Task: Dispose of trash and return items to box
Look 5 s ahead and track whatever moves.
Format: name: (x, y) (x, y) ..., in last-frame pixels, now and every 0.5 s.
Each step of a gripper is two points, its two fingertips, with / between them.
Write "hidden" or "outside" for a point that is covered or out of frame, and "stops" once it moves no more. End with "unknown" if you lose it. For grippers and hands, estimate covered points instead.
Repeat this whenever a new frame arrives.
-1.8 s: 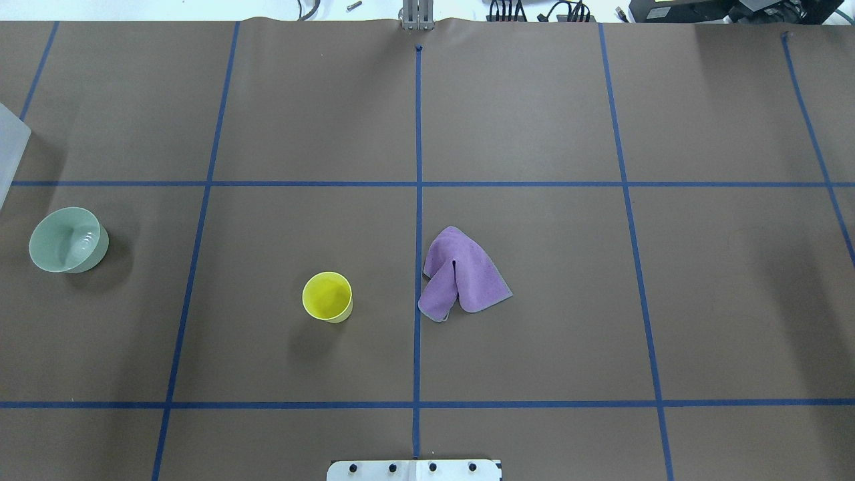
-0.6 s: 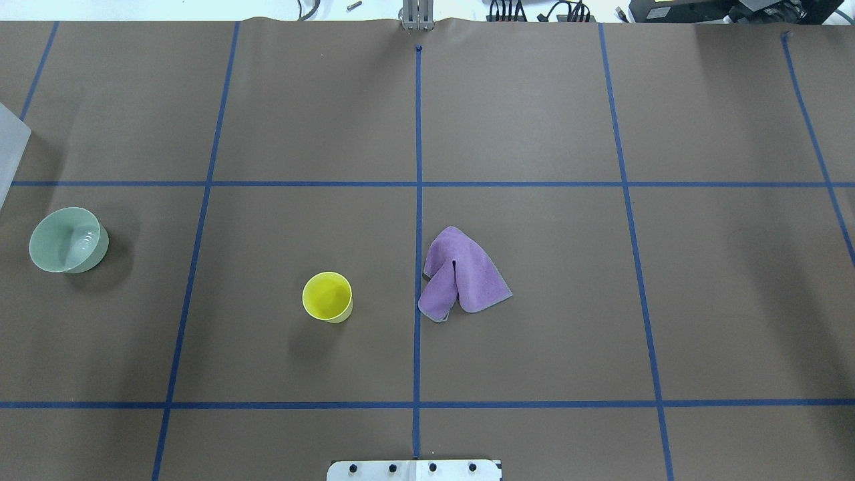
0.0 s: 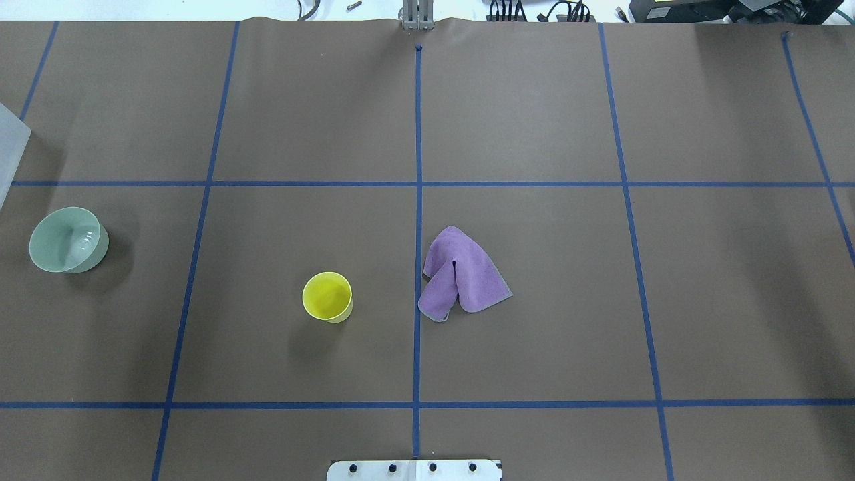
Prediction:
pale green bowl: (68, 240) (68, 240) (69, 240) (77, 234) (82, 227) (52, 201) hidden hidden hidden hidden hidden
robot's left gripper: outside outside (6, 196)/(49, 212) (43, 212)/(69, 224) (67, 222)/(68, 223) (31, 193)/(32, 194) outside outside outside outside outside

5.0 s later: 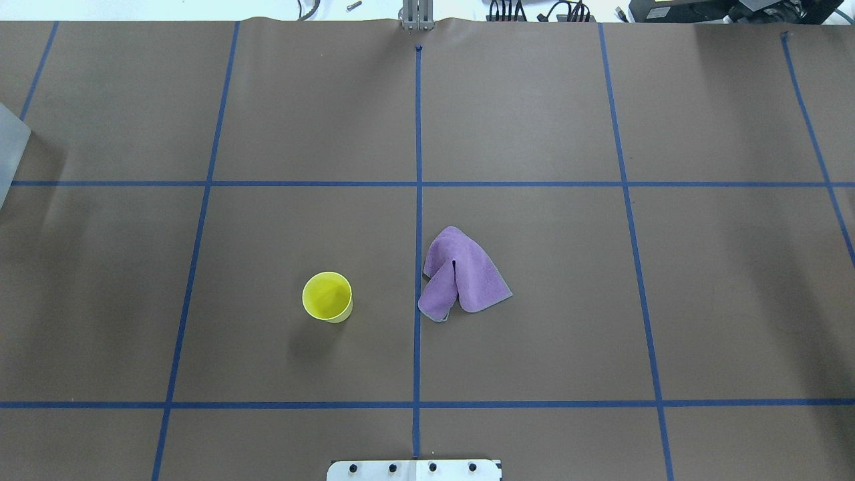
yellow cup: (327, 297) (327, 297) (327, 297) (327, 297) (327, 297) (327, 297) (328, 292) (321, 280) (279, 246) (154, 166) hidden
robot's left gripper: outside outside outside (90, 168)/(144, 168) (218, 247)/(272, 246) (275, 284)/(327, 284) (294, 288)/(318, 287) (308, 287)/(309, 287) (268, 246)/(269, 246) (105, 148)/(106, 148) outside

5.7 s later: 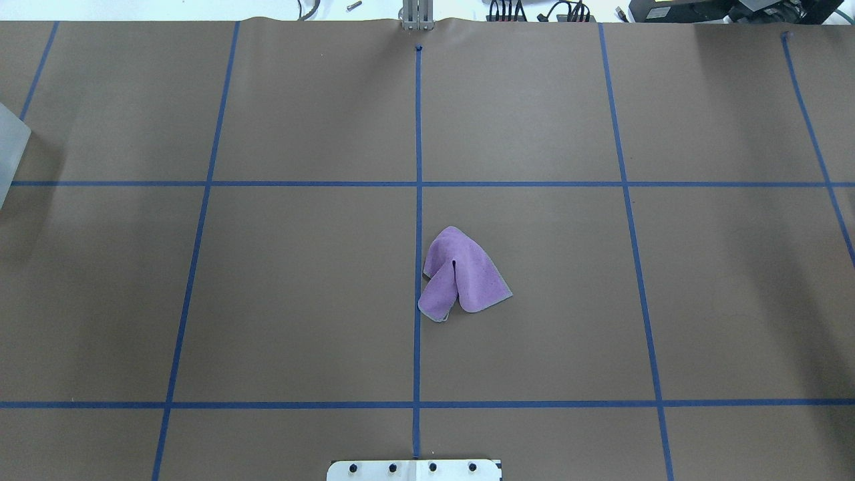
purple cloth: (462, 274) (462, 274) (462, 274) (462, 274) (462, 274) (462, 274) (462, 274) (462, 274) (459, 273) (483, 250) (616, 210)
robot's right gripper: outside outside outside outside (726, 192)/(781, 199) (579, 216)/(639, 223) (465, 246)/(523, 254) (433, 254)/(483, 264) (450, 258)/(459, 260) (486, 234)/(488, 234) (636, 171)/(639, 171)

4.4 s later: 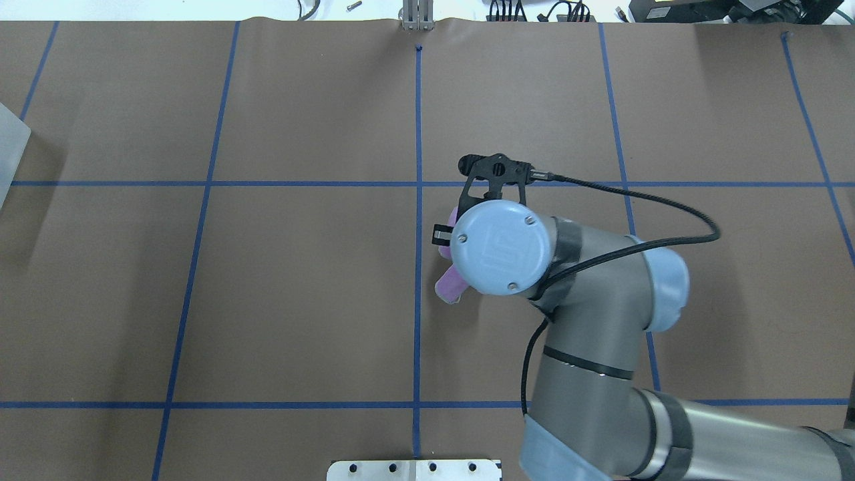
purple cloth: (469, 255) (594, 213) (779, 189) hidden hidden hidden hidden hidden hidden hidden hidden
robot's right gripper: (477, 239)/(480, 239) (614, 178)/(617, 178) (827, 154)/(830, 153) outside outside outside outside outside outside outside outside

